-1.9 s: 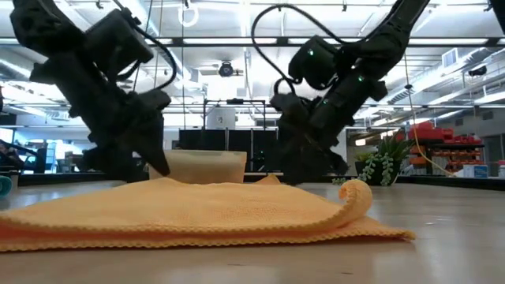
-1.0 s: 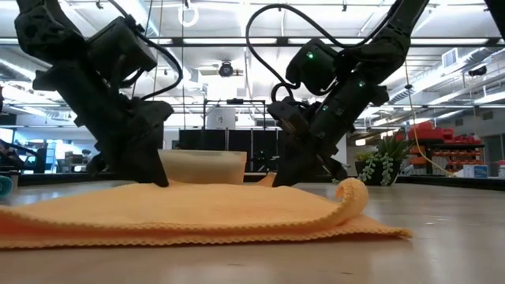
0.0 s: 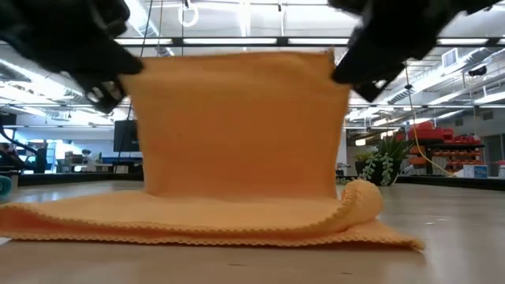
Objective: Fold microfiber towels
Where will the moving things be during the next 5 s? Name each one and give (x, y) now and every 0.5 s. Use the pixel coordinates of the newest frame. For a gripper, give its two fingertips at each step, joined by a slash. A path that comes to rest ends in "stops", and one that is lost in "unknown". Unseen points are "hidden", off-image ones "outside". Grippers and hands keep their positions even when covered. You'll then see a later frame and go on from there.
orange microfiber towel: (229, 170) (224, 185) (216, 197) (214, 198) (221, 207) (231, 219) (201, 216) (180, 214) (163, 212) (159, 210) (203, 204)
robot's left gripper: (146, 73)/(146, 73) (92, 137)/(91, 136) (30, 161)/(28, 160) outside outside (43, 183)/(39, 181) outside (95, 135)/(80, 111) (129, 204)/(128, 203) (101, 184)/(100, 182) (197, 140)/(197, 139)
robot's right gripper: (331, 88)/(331, 88) (361, 173)/(361, 173) (394, 188)/(394, 188) (400, 152)/(397, 157) (376, 60)/(367, 93) (399, 161)/(399, 161) (376, 223)/(376, 223) (323, 138)/(323, 138) (352, 187)/(352, 187) (299, 196)/(299, 196) (297, 96)/(297, 96)

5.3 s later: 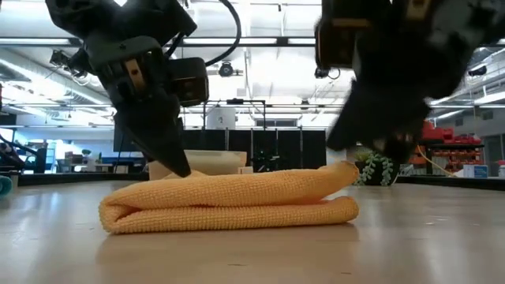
orange microfiber towel: (229, 200) (260, 201) (245, 198) (245, 198) (245, 198) (245, 196) (245, 194) (218, 158) (196, 120) (201, 124) (199, 142)
robot's left gripper: (186, 173)/(185, 173) (166, 203)/(166, 202) (193, 119)/(193, 118) (176, 138)/(184, 122) (163, 190)/(177, 172) (176, 199)/(191, 185) (191, 206)/(197, 202) (193, 169)/(194, 169) (188, 103)/(188, 103) (195, 127)/(195, 127) (199, 139)/(200, 139)
robot's right gripper: (327, 140)/(327, 140) (364, 214)/(364, 214) (332, 124)/(332, 124) (367, 84)/(378, 99) (343, 128)/(384, 177) (318, 170)/(357, 212) (308, 188)/(326, 204) (272, 148)/(273, 149) (206, 76)/(207, 77) (218, 103)/(219, 103) (189, 128)/(190, 128)

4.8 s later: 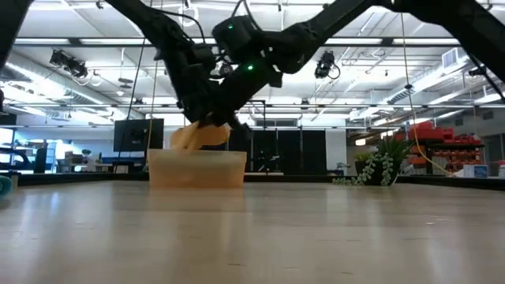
orange microfiber towel: (199, 140) (198, 143) (198, 146) (197, 148) (197, 148) (197, 148) (197, 148) (200, 151) (201, 152) (201, 151) (200, 145)
robot's left gripper: (201, 133)/(201, 133) (200, 147)/(200, 147) (201, 149)/(201, 149) (196, 138)/(197, 139) (178, 108)/(181, 104) (176, 132)/(175, 135) (168, 147)/(170, 153) (172, 153)/(175, 158) (172, 154)/(175, 157) (172, 155)/(173, 156) (191, 125)/(191, 125)
robot's right gripper: (197, 125)/(197, 125) (185, 123)/(186, 124) (174, 122)/(184, 134) (218, 86)/(234, 98) (240, 96)/(252, 103) (221, 113)/(229, 112) (206, 143)/(216, 137) (203, 151)/(214, 145) (207, 154)/(217, 149) (214, 158)/(220, 154) (222, 149)/(222, 149)

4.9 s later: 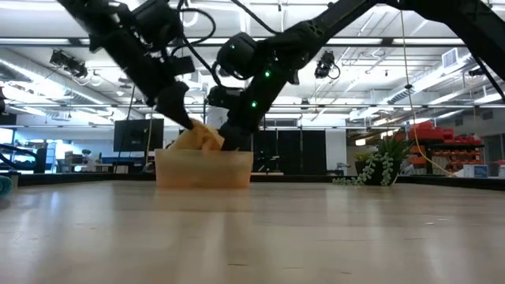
orange microfiber towel: (200, 144) (202, 148) (201, 148) (201, 149) (201, 149) (199, 151) (196, 151) stops
robot's left gripper: (191, 129)/(192, 129) (170, 145)/(171, 145) (166, 139)/(170, 139) (181, 107)/(187, 102) (177, 139)/(182, 135) (172, 158)/(178, 152) (165, 162)/(170, 158) stops
robot's right gripper: (221, 154)/(221, 154) (219, 144)/(219, 144) (219, 126)/(219, 126) (223, 129)/(223, 129) (230, 134)/(232, 140) (221, 146)/(224, 145) (223, 135)/(233, 147) (218, 135)/(232, 148) (206, 150)/(222, 162) (199, 149)/(211, 159) (213, 143)/(214, 144)

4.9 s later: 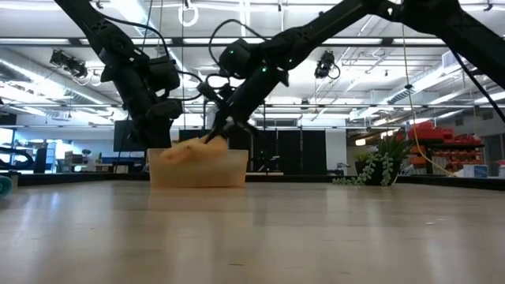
robot's left gripper: (166, 163)/(171, 160) (167, 163)/(172, 159) (178, 132)/(181, 129) (209, 149)/(209, 148) (204, 155)/(205, 155) (192, 110)/(193, 109) (43, 101)/(36, 90) (7, 158)/outside outside outside outside
robot's right gripper: (205, 144)/(206, 145) (215, 145)/(221, 149) (217, 117)/(226, 126) (221, 140)/(221, 140) (227, 156)/(227, 156) (226, 118)/(226, 118) (213, 36)/(213, 37) outside (246, 8)/(247, 10) (244, 13)/(245, 15) (244, 13)/(245, 15)

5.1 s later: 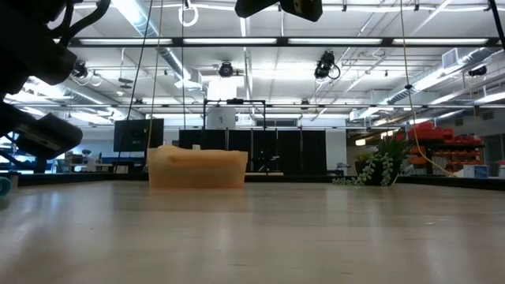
orange microfiber towel: (196, 159) (196, 159) (196, 159) (196, 159) (196, 159) (196, 159) (192, 159) (172, 159) stops
translucent plastic bin: (197, 169) (197, 169) (197, 169) (197, 169) (197, 169) (197, 169) (192, 169) (169, 169) stops
teal microfiber towel: (2, 186) (11, 172) (251, 16) (235, 40) (142, 82) (61, 117) (52, 77) (54, 71) (54, 69) (33, 62) (30, 62)
robot's right gripper: (244, 13)/(245, 15) (263, 5)/(264, 7) outside outside outside (272, 32)/(281, 48) (257, 156)/(257, 157) (222, 155)/(222, 155) (228, 107)/(228, 108) (147, 38)/(149, 62) (83, 55)/(93, 92)

